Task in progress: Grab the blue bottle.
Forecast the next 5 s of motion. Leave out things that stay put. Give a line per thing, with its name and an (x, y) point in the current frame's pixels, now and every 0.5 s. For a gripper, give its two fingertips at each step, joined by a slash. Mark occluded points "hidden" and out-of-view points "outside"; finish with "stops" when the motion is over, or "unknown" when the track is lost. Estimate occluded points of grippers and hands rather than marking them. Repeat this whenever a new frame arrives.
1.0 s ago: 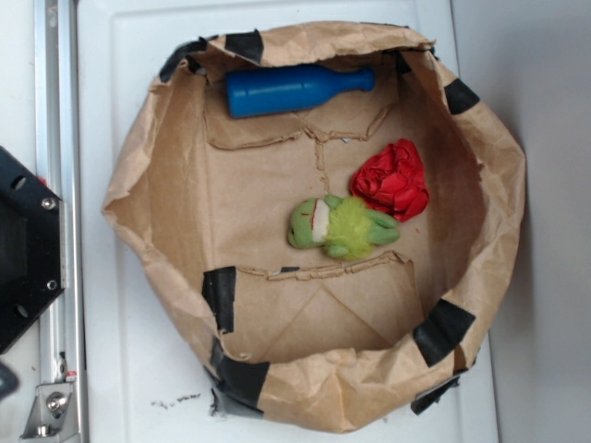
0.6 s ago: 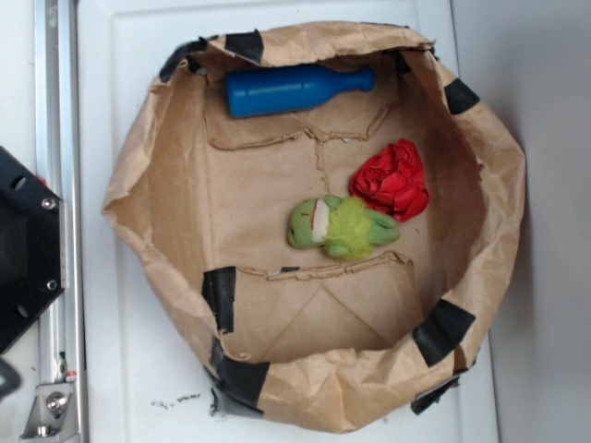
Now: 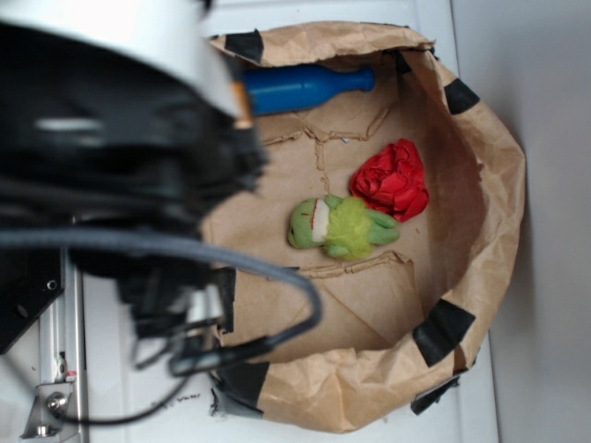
black robot gripper: (185, 291)/(189, 157) (239, 295)/(239, 168) (257, 272)/(257, 153) (275, 249)/(275, 139) (294, 226)/(294, 125) (295, 201)/(296, 103) (297, 176)/(298, 82) (298, 167)/(300, 75) (300, 168)/(302, 76) (305, 158)/(309, 71) (294, 152)/(297, 65)

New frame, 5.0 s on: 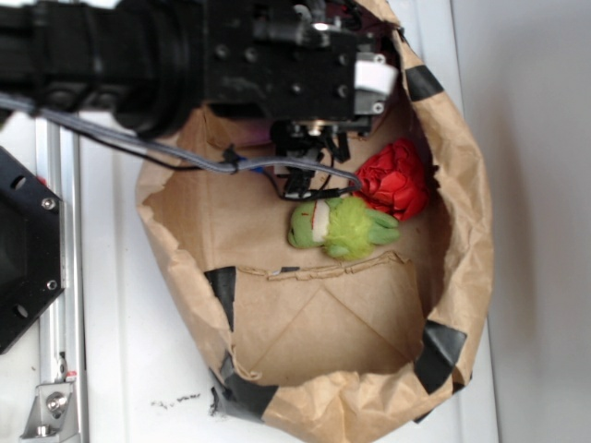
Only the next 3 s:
blue plastic bottle: hidden (294, 90) (288, 102) (281, 110) (283, 115) (275, 118) hidden
black robot gripper: (294, 152)/(297, 65) (282, 142)/(284, 61) (265, 140)/(259, 74) (256, 146)/(242, 92) (257, 150)/(240, 100) (258, 154)/(236, 105) (305, 217)/(300, 166)

